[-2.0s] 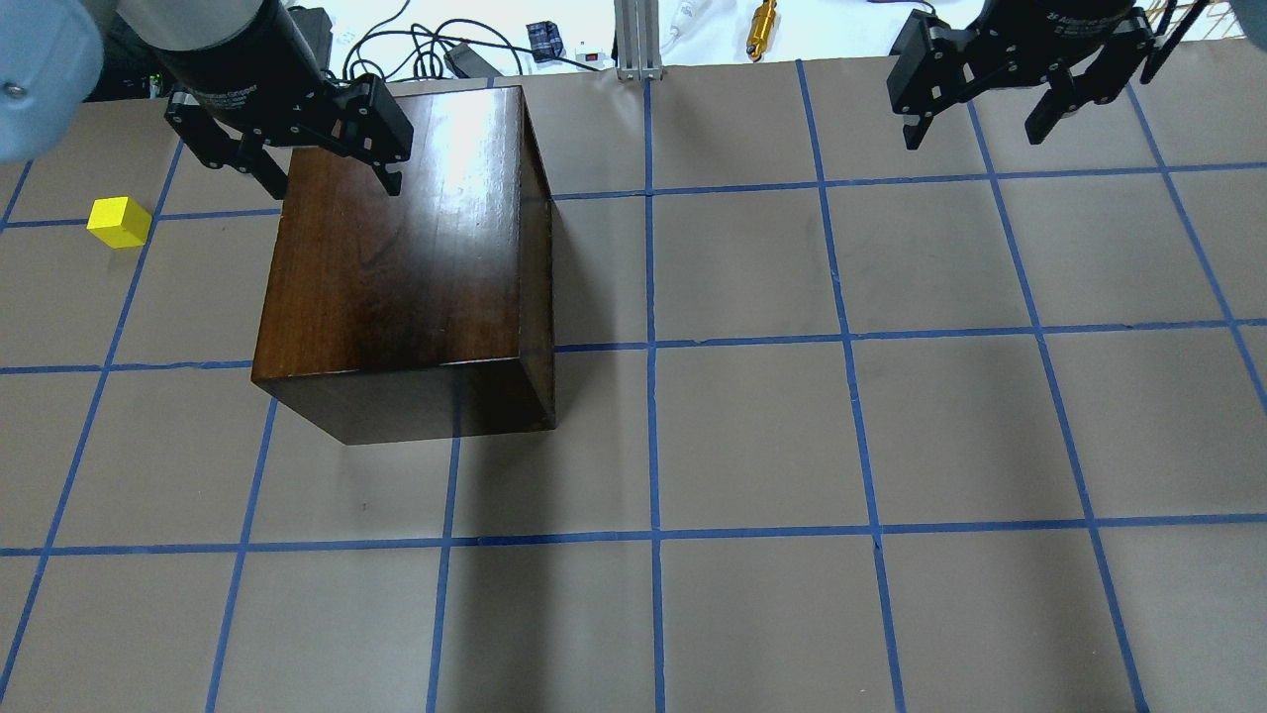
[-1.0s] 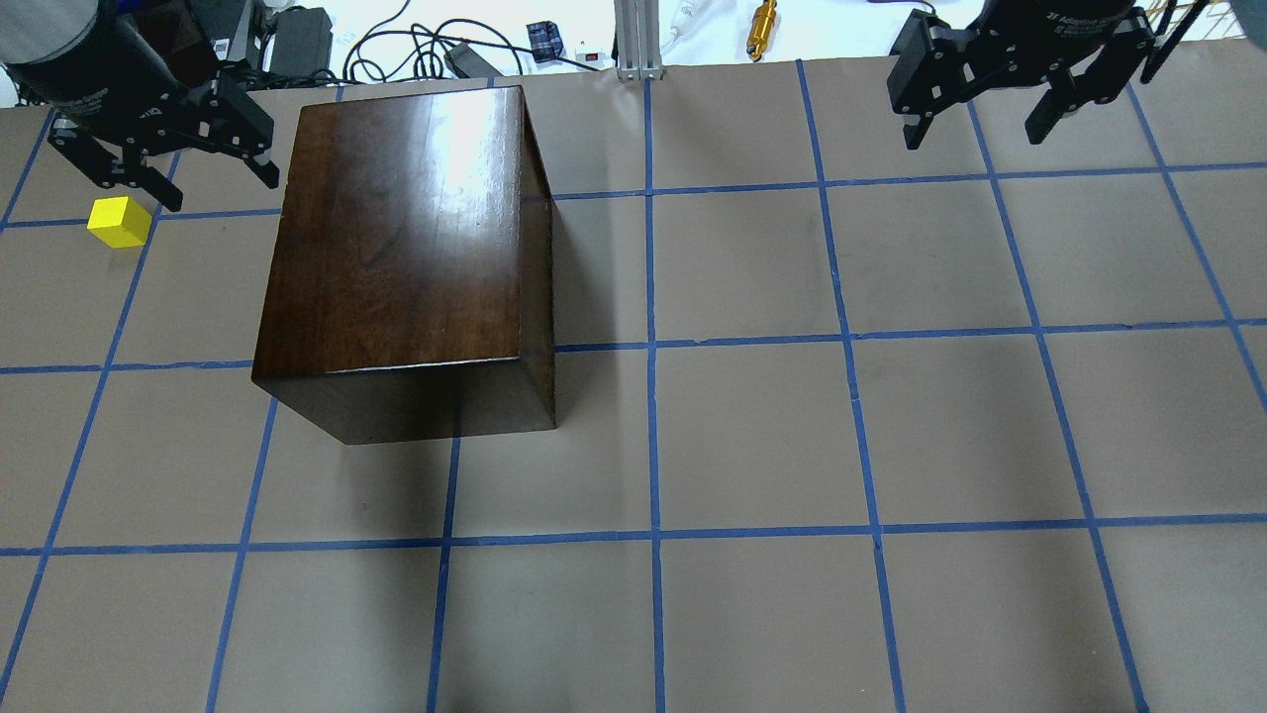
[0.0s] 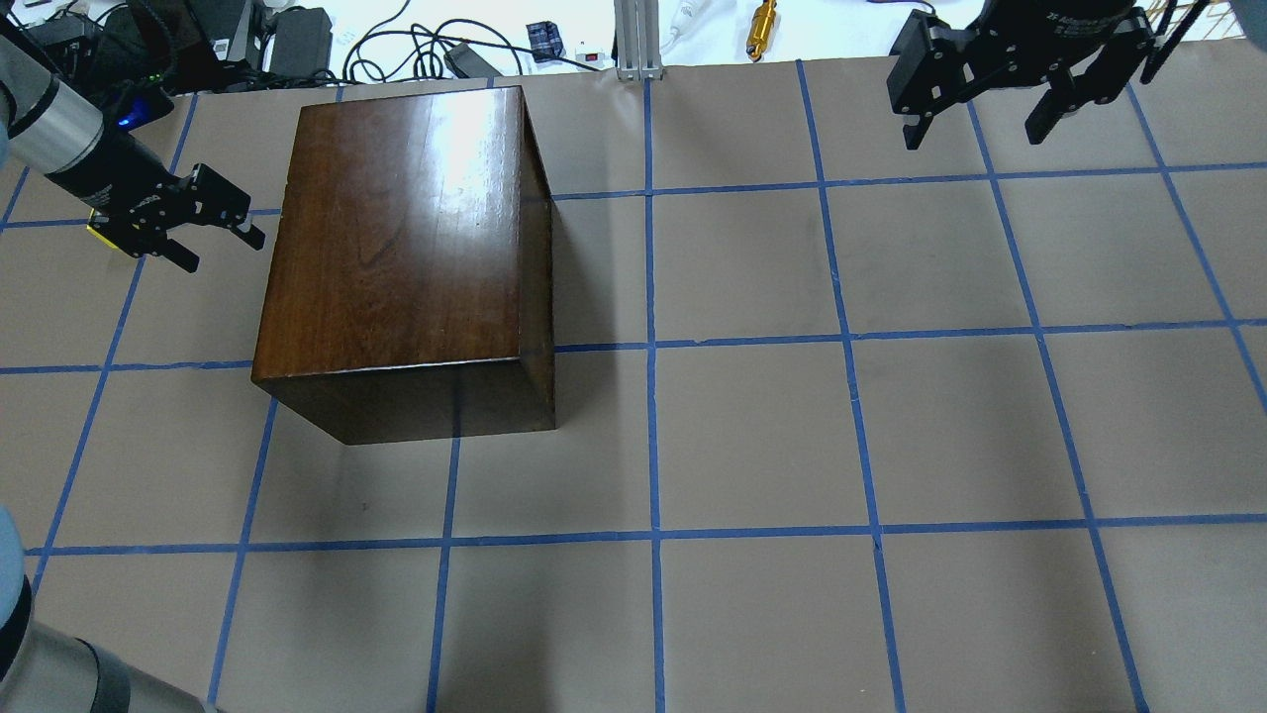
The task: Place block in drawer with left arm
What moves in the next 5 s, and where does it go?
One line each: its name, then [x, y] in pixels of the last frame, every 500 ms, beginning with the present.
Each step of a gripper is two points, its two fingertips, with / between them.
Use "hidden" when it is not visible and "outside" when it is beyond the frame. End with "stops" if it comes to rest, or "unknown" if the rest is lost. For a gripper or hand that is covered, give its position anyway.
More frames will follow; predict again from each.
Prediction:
wooden drawer: hidden hidden hidden hidden hidden hidden [333, 267] [316, 268] [290, 270] [269, 272] [260, 273]
robot's left gripper: [200, 265]/[262, 245] [209, 273]/[268, 253] [231, 278]/[286, 256] [240, 285]/[294, 265] [245, 290]/[298, 271] [236, 291]/[290, 272] [207, 293]/[260, 273] [176, 300]/[228, 278] [146, 308]/[198, 285] [129, 311]/[180, 286] [117, 311]/[167, 286]

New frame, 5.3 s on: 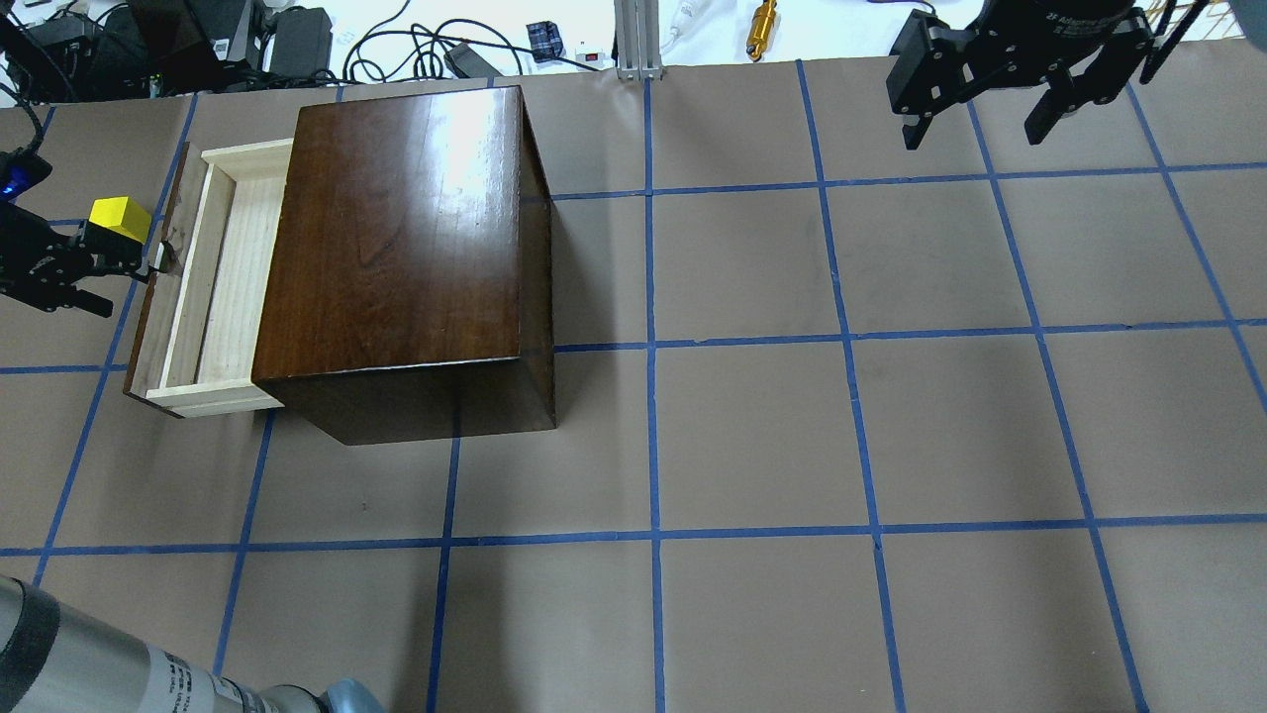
robot's left gripper: [114, 310]/[165, 284] [80, 283]/[133, 258] [20, 244]/[78, 233] outside/[50, 250] [16, 229]/[47, 267] [49, 198]/[57, 250] [74, 183]/[71, 238] [92, 184]/[86, 238] [111, 191]/[105, 243] [123, 195]/[116, 247] [130, 199]/[123, 250]

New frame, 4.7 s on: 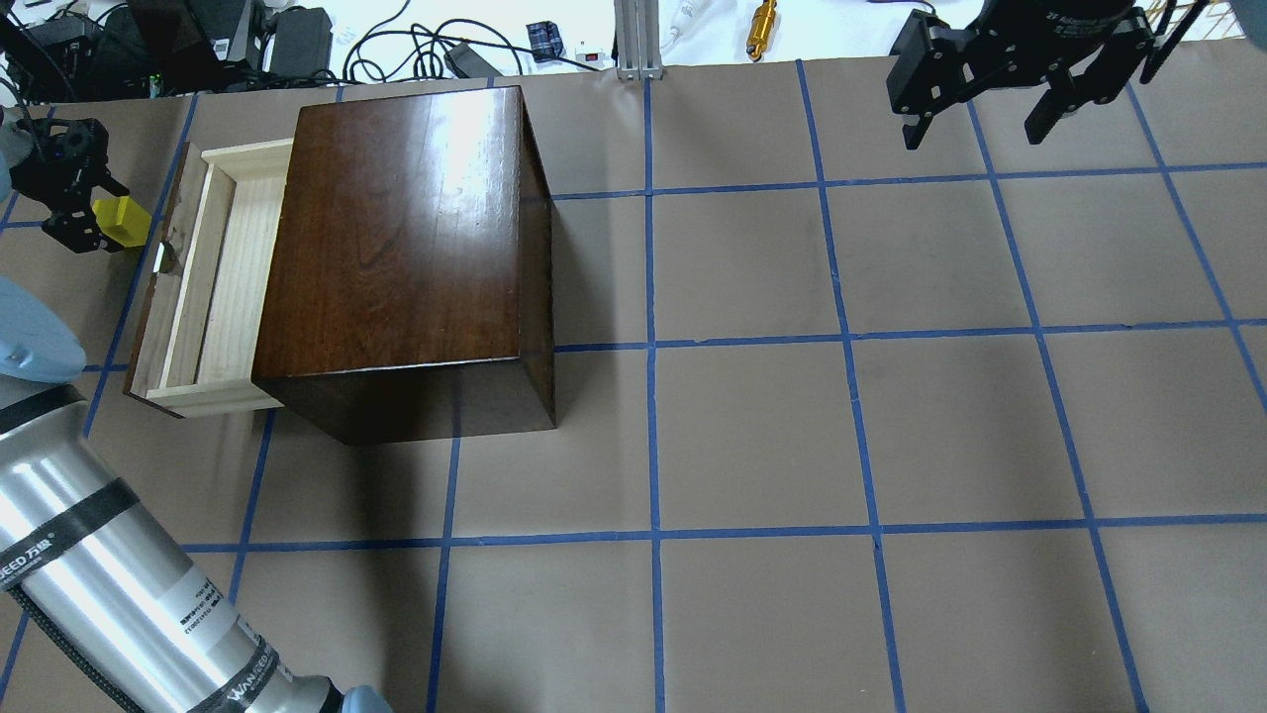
yellow block: [119, 222] [119, 222] [119, 222] [95, 204] [61, 180] [79, 176] [153, 200] [196, 231] [221, 264] [229, 277] [231, 281]
robot's left gripper: [126, 197]/[120, 248] [131, 201]/[125, 251] [135, 213]/[131, 244] [128, 208]/[125, 238] [84, 176]/[77, 208] [91, 168]/[82, 202] [178, 197]/[168, 233] [225, 239]/[216, 276] [238, 261]/[229, 298] [245, 269]/[236, 306] [248, 271]/[238, 311]

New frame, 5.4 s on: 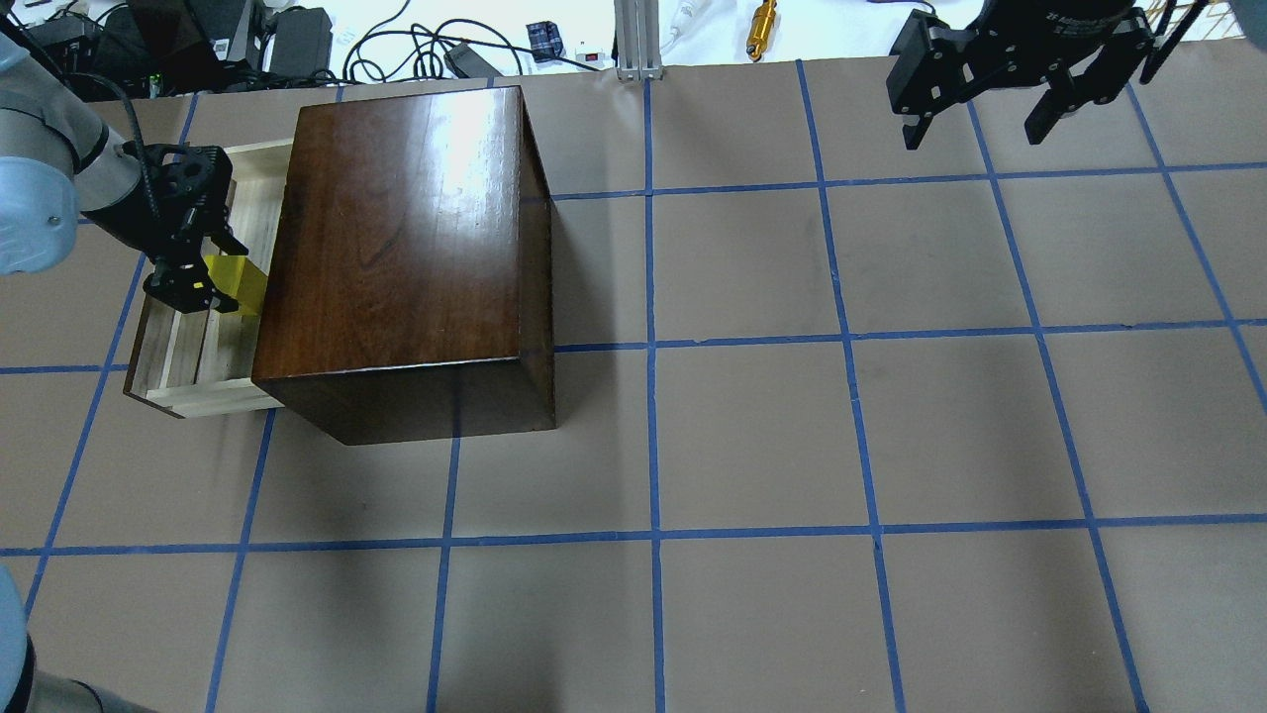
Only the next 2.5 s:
robot's left gripper: [240, 257]/[230, 308] [224, 226]/[224, 278] [254, 219]/[284, 266] [259, 230]/[332, 250] [264, 234]/[368, 230] [277, 235]/[382, 225]

